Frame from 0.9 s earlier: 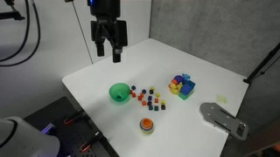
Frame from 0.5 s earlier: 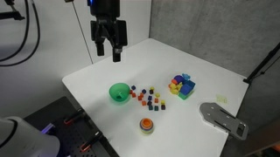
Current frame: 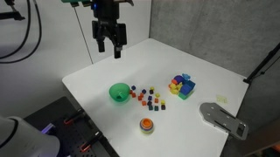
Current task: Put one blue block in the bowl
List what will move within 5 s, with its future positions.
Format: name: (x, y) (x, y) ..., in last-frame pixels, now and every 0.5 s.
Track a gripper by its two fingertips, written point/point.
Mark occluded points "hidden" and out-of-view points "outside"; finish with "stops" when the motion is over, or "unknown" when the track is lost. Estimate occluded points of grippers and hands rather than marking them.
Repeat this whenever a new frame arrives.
gripper: (117, 59)/(102, 53) (122, 58)/(109, 52) (127, 66)/(117, 59) (126, 72)/(117, 65) (127, 76)/(120, 69) (131, 78)/(124, 71) (135, 82)/(128, 76) (136, 88)/(130, 82) (136, 89)/(131, 85) (135, 88)/(134, 87) (138, 84)/(136, 82)

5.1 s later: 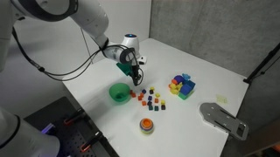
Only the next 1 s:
small dark blue block: (135, 83) (125, 83) (122, 95)
gripper: (137, 83)/(135, 81) (126, 82)/(124, 80) (120, 79)/(114, 73)

